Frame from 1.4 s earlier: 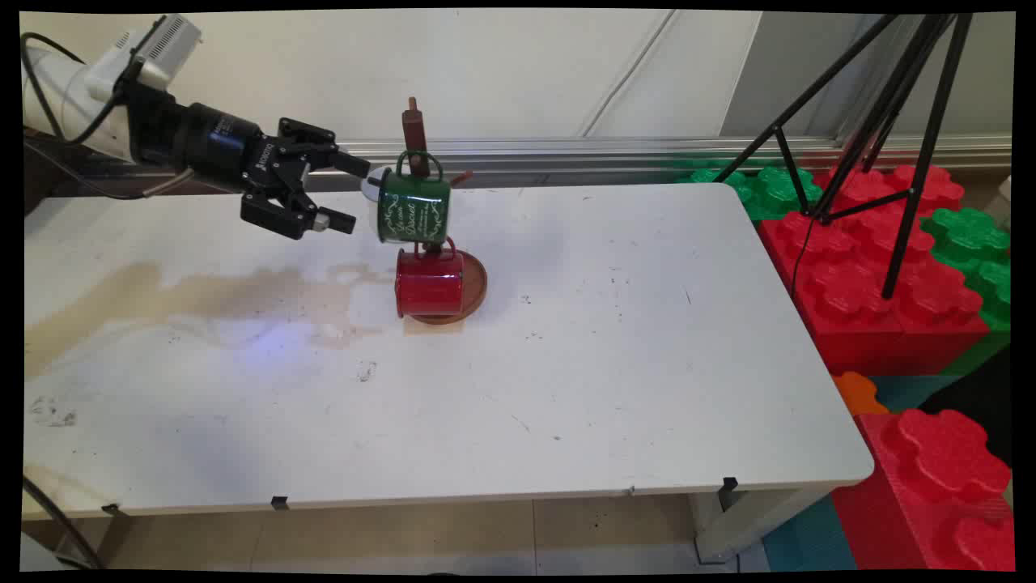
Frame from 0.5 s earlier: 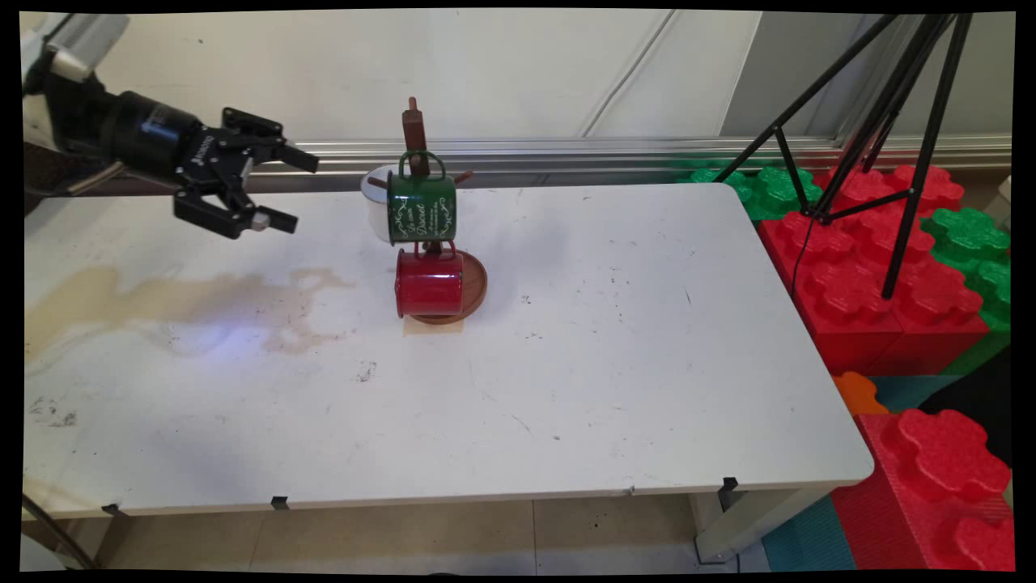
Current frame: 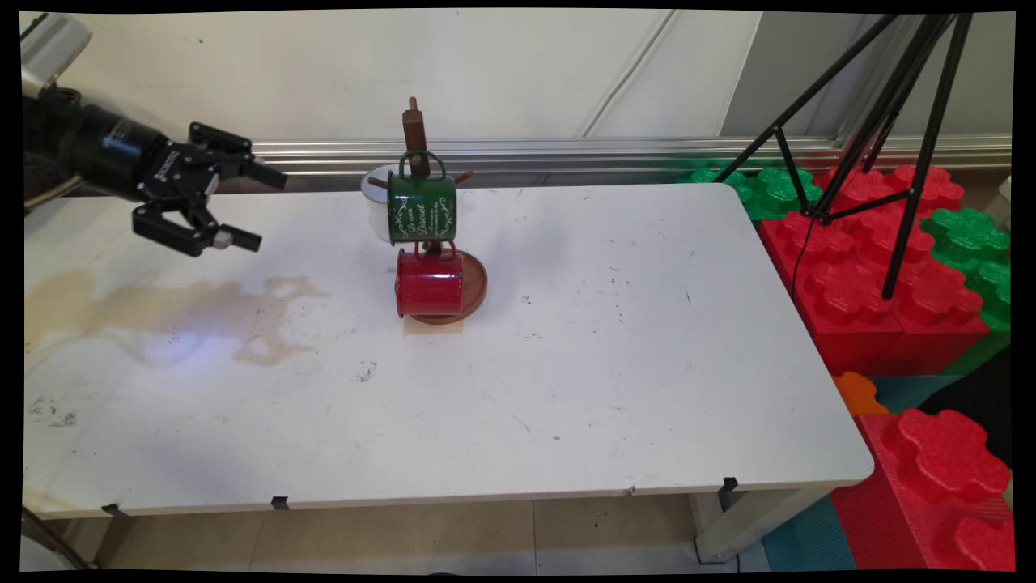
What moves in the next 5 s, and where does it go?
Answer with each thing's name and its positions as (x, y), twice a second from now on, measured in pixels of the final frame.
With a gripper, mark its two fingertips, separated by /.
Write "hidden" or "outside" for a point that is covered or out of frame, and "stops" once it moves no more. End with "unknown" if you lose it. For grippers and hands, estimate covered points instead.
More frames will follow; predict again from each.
black robot gripper: (285, 181)/(261, 245) (290, 203)/(266, 264) (295, 224)/(272, 283) (305, 242)/(284, 300) (325, 255)/(308, 312) (343, 266)/(329, 321) (361, 272)/(350, 325) (380, 274)/(372, 325) (398, 275)/(393, 323) (412, 274)/(410, 320) (420, 274)/(418, 319)

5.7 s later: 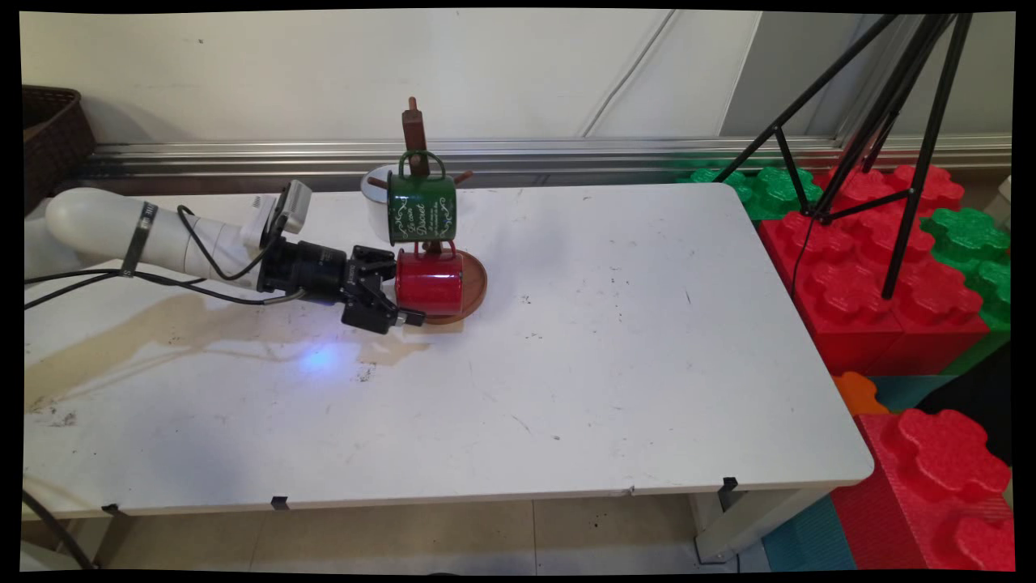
red mug: (429, 280) (429, 279) (430, 273) (429, 274) (427, 278) (417, 287) (398, 298) (368, 299) (327, 292) (288, 287) (262, 291)
black robot gripper: (426, 274)/(424, 319) (433, 290)/(432, 308) (435, 297)/(433, 303) (433, 298)/(432, 305) (430, 302)/(428, 309) (418, 314)/(417, 320) (396, 328)/(394, 334) (365, 331)/(362, 338) (322, 324)/(319, 331) (281, 319)/(278, 325) (253, 323)/(250, 329)

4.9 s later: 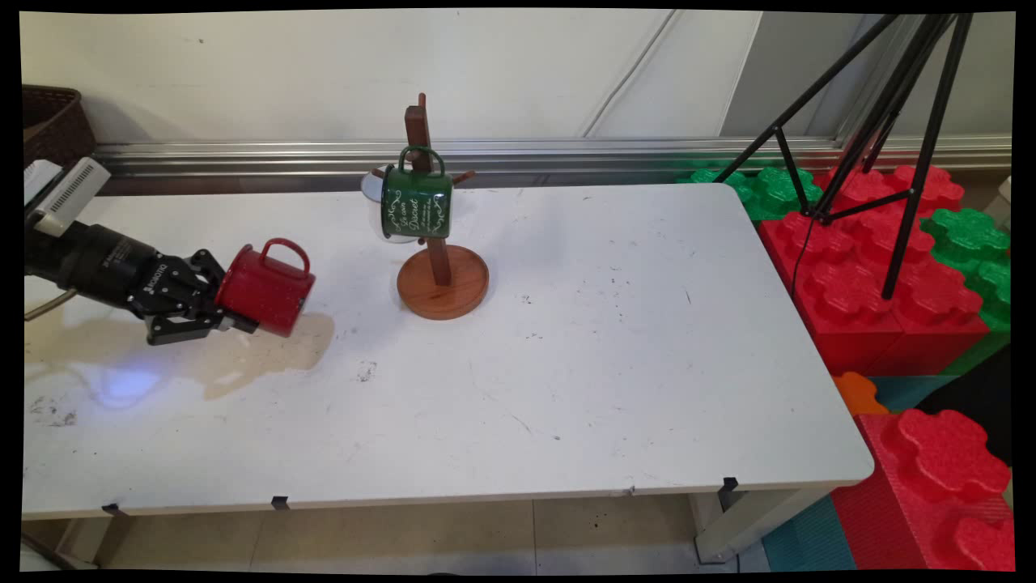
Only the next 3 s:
red mug: (265, 290) (253, 294) (254, 301) (253, 305) (252, 307) (255, 312) (259, 321)
black robot gripper: (257, 322)/(254, 329) (243, 324)/(240, 331) (243, 330)/(240, 337) (241, 333)/(237, 340) (241, 334)/(236, 341) (242, 328)/(232, 346) (248, 311)/(227, 356)

